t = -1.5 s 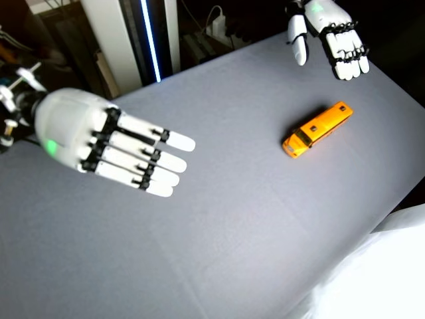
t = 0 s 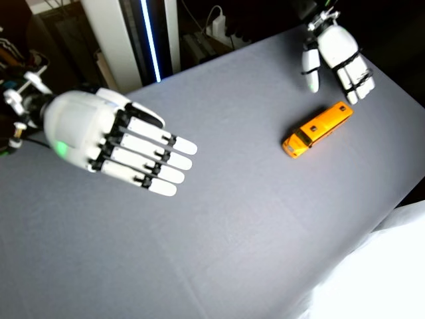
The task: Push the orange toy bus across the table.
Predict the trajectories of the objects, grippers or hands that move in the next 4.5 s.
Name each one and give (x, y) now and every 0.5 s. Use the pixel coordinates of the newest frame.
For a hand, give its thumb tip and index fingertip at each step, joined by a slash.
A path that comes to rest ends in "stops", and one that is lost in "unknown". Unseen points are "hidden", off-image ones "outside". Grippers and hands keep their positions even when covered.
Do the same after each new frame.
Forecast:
orange toy bus: (317, 130) (314, 132) (302, 140) (286, 151) (274, 159) (252, 175) (227, 192) (202, 209) (171, 231) (145, 249)
left robot hand: (162, 124)/(195, 150) (162, 125)/(195, 150) (162, 125)/(194, 150) (163, 125)/(194, 150) (162, 127)/(194, 151) (162, 127)/(193, 151) (162, 127)/(194, 151) (162, 127)/(194, 151) (163, 127)/(196, 149) (136, 100)/(183, 91)
right robot hand: (314, 90)/(354, 102) (307, 98)/(348, 109) (299, 104)/(339, 119) (292, 108)/(330, 126) (288, 110)/(327, 129) (270, 116)/(307, 139) (249, 122)/(283, 151) (228, 129)/(258, 163) (278, 90)/(331, 110) (305, 42)/(367, 30)

